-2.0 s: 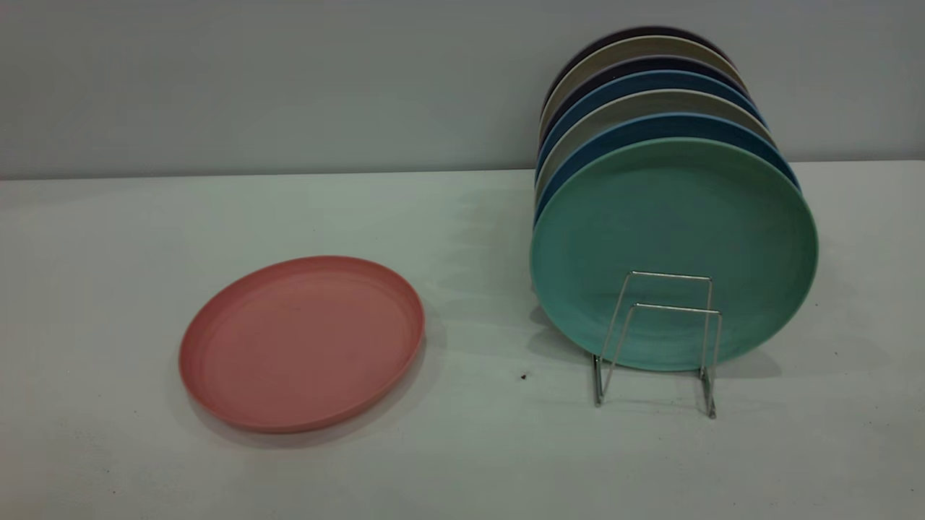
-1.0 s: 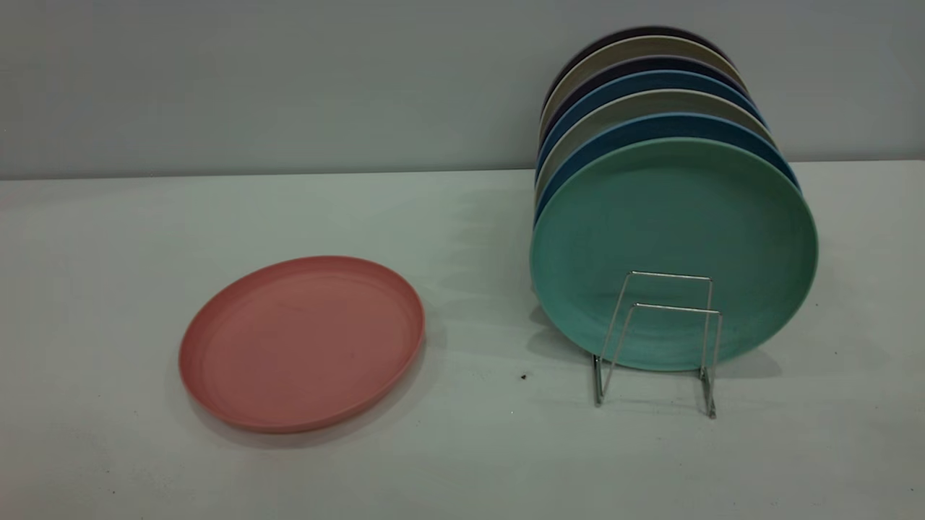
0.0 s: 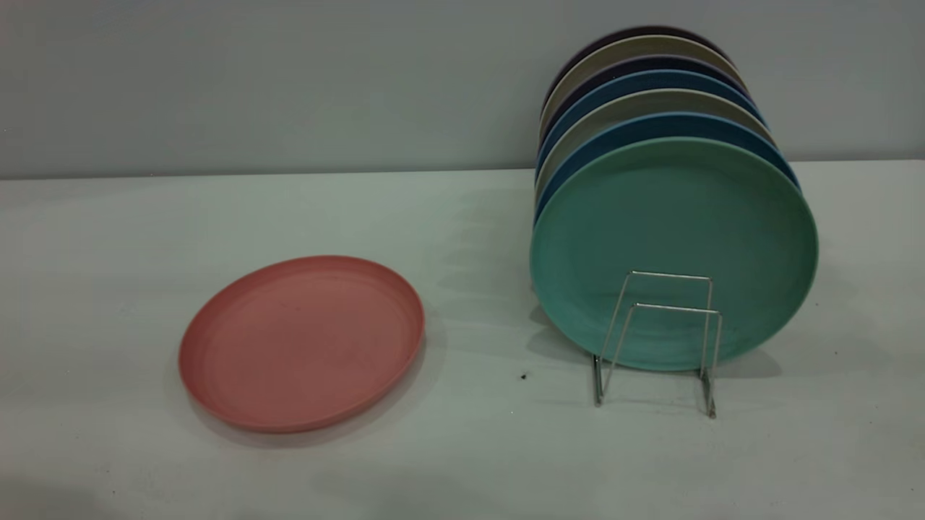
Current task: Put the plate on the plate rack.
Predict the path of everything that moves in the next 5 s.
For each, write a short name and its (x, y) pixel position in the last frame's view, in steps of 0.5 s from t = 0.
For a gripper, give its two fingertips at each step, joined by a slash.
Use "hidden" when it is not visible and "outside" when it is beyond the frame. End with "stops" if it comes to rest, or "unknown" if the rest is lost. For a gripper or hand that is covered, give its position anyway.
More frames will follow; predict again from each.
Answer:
pink plate: (302, 344) (302, 344) (302, 344) (302, 344) (302, 344) (302, 344) (302, 344) (302, 344) (306, 344) (303, 354) (327, 271)
robot's left gripper: outside (1, 271)/(55, 269) (135, 297)/(172, 286) (116, 312)/(155, 305) (138, 310)/(175, 300) (167, 325)/(203, 317) (181, 333)/(214, 326) (190, 340)/(218, 334) (199, 338)/(208, 336) (203, 337)/(204, 337) (215, 263)/(216, 263)

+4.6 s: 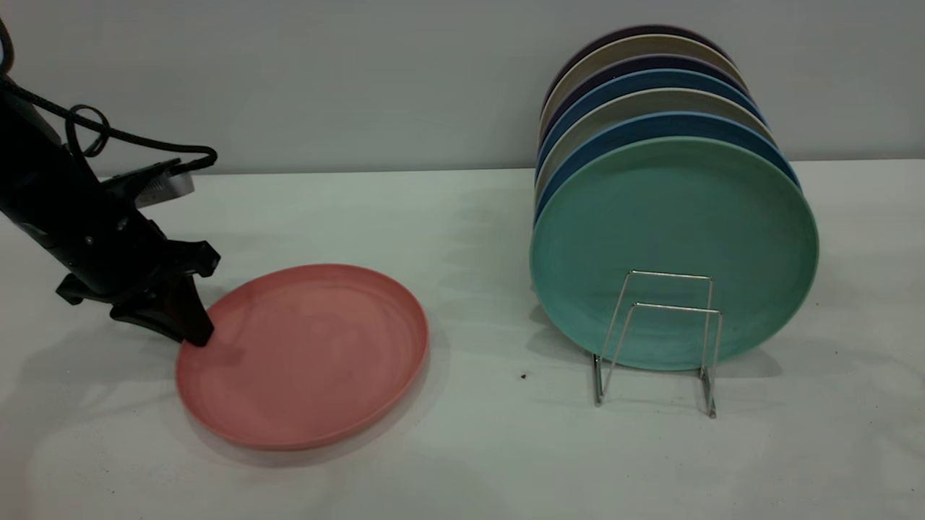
pink plate: (302, 357) (333, 252) (359, 207) (426, 202) (531, 245) (600, 271) (657, 293) (685, 310) (737, 323) (775, 229) (748, 164)
robot's left gripper: (203, 335)/(204, 335) (230, 237)/(231, 237) (255, 173)/(256, 173) (317, 188)/(317, 188) (419, 216)/(419, 215) (465, 230)/(466, 229) (512, 245)/(513, 245) (529, 255)/(530, 255) (490, 175)/(523, 173) (400, 111)/(434, 104) (342, 96)/(374, 85)
robot's right gripper: outside outside outside (874, 105)/(891, 124) (770, 187)/(793, 199) (753, 200)/(790, 218) (720, 252)/(754, 272) (738, 278)/(748, 283) (771, 290)/(780, 291) (806, 182)/(810, 171) (753, 72)/(753, 56)

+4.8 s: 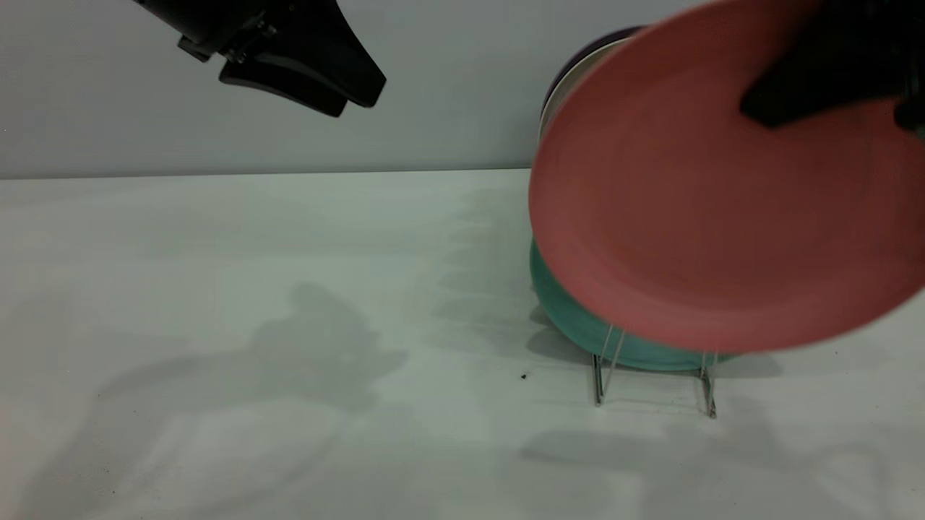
pink plate: (752, 170) (741, 150) (728, 135) (714, 137) (706, 161) (698, 195) (687, 227) (683, 251) (681, 264) (679, 284) (682, 286)
robot's left gripper: (348, 104)/(380, 93) (341, 93)/(373, 82) stops
robot's right gripper: (759, 110)/(760, 94) (743, 72)/(743, 55) (724, 89)/(724, 73) (703, 78)/(702, 62) (701, 95)/(700, 80) (689, 137)/(688, 122) (679, 174)/(678, 160) (673, 201)/(672, 188) (673, 211)/(672, 189) (671, 218)/(669, 173) (681, 204)/(681, 160)

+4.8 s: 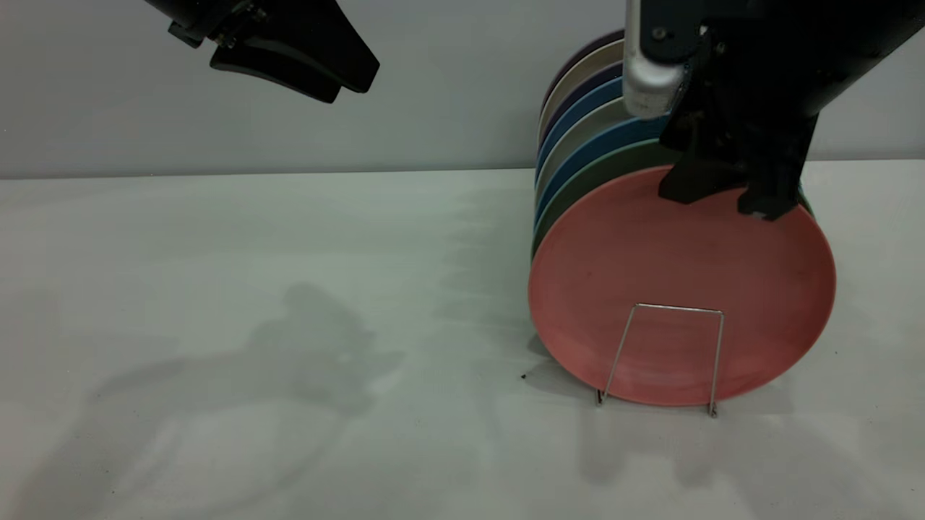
robot's left gripper: (340, 87)/(372, 76) (329, 61)/(360, 49) outside outside outside outside outside outside outside stops
robot's right gripper: (674, 195)/(674, 149) (716, 193)/(716, 147) (847, 8)/outside outside outside outside outside outside outside stops

